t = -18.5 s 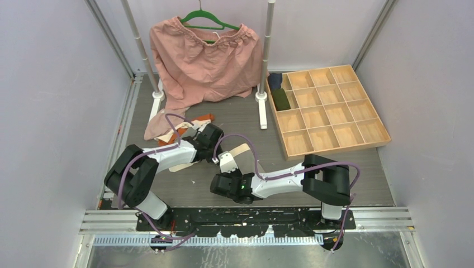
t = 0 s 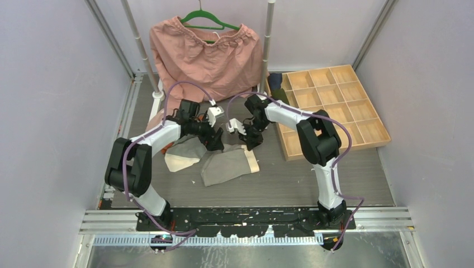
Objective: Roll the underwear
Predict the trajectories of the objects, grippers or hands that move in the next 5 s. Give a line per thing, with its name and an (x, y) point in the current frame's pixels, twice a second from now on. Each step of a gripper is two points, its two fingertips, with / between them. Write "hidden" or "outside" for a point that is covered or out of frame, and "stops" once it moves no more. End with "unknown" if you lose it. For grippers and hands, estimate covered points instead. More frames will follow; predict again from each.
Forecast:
grey underwear with cream waistband: (229, 165) (235, 165) (240, 164) (242, 163) stops
robot's left gripper: (217, 136)/(225, 148) (227, 137)/(233, 151) (236, 144)/(240, 157) (239, 139)/(243, 153) (237, 139)/(241, 153) (237, 142)/(240, 153) (239, 148)/(239, 148) (236, 144)/(236, 144) (236, 150)/(236, 150) stops
robot's right gripper: (248, 149)/(248, 148) (255, 152)/(255, 150) (260, 151)/(260, 149) (261, 150)/(261, 149) (261, 150)/(261, 149) (262, 151)/(261, 150) (261, 150)/(261, 149) (260, 143)/(260, 141) stops

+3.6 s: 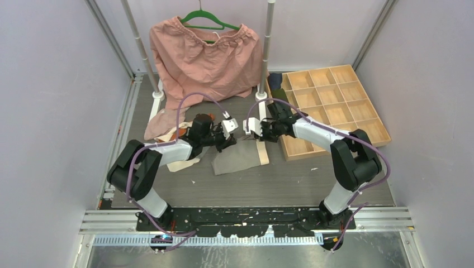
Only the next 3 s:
grey underwear with cream waistband: (240, 155) (240, 157) (241, 159) (240, 160) (241, 165) stops
robot's left gripper: (236, 142)/(236, 142) (235, 150)/(235, 151) (235, 155)/(236, 155) (233, 150)/(233, 150) (236, 156)/(237, 157) (235, 159)/(235, 159) (234, 155)/(235, 155)
robot's right gripper: (260, 140)/(260, 138) (260, 142)/(260, 141) (261, 144)/(261, 143) (262, 141)/(262, 140) (266, 148)/(266, 147) (265, 159)/(264, 158) (266, 150)/(265, 149)

